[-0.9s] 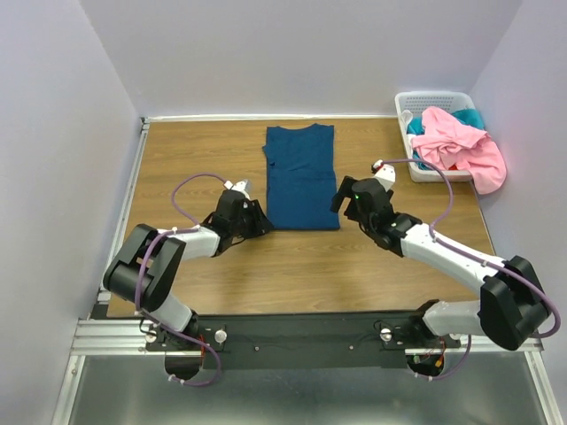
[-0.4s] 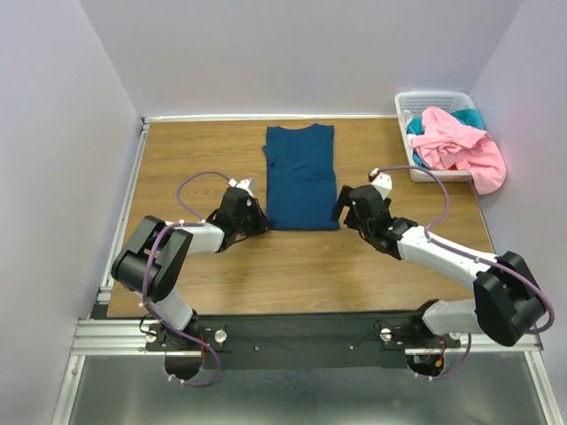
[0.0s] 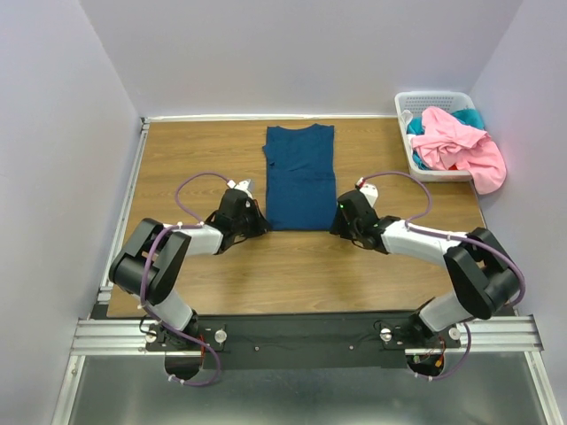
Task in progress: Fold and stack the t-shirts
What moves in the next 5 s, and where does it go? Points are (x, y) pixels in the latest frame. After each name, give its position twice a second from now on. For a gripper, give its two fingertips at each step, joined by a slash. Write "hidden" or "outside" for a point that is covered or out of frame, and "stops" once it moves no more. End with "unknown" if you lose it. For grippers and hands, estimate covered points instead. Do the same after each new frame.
dark blue t-shirt with cartoon print: (301, 178) (301, 178) (300, 192) (298, 211) (291, 223) (288, 223) (288, 219) (289, 214) stops
robot's left gripper: (271, 226)/(271, 226) (271, 226)/(271, 226) (267, 239)/(267, 239) (256, 231)/(256, 231) (241, 219)/(241, 219) (240, 207)/(240, 207) (249, 186)/(249, 186) (258, 172)/(258, 172) (261, 175)/(261, 175) (248, 175)/(271, 165) (270, 182)/(292, 176)
robot's right gripper: (333, 226)/(348, 229) (332, 226)/(336, 227) (333, 242)/(333, 242) (321, 258)/(321, 258) (317, 261)/(317, 261) (315, 244)/(315, 244) (326, 217)/(326, 217) (333, 201)/(333, 201) (331, 194)/(331, 194) (318, 181)/(340, 188) (305, 207)/(322, 212)

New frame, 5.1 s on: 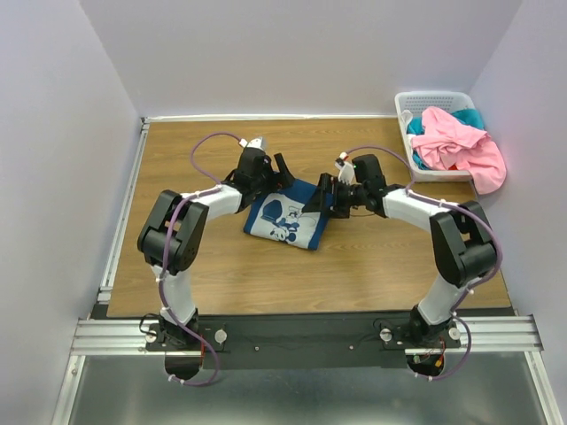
dark blue t-shirt with cartoon print: (290, 211) (287, 210) (287, 210) (287, 210) (286, 207) (274, 190) (231, 163) (195, 151) (184, 148) stops
robot's left gripper: (271, 185)/(293, 179) (266, 186)/(289, 180) (242, 177)/(266, 169) (241, 209)/(261, 204) (255, 207)/(257, 206) (248, 179)/(248, 179) (198, 155)/(198, 155) (163, 148)/(163, 148) (152, 144)/(152, 144) (125, 125)/(150, 112) (187, 132)/(216, 120)
robot's right gripper: (303, 210)/(320, 216) (301, 212)/(318, 217) (324, 191)/(346, 194) (348, 208)/(371, 217) (347, 211)/(370, 221) (352, 212)/(376, 221) (356, 210)/(380, 219) (362, 211)/(387, 220) (364, 211)/(391, 221) stops

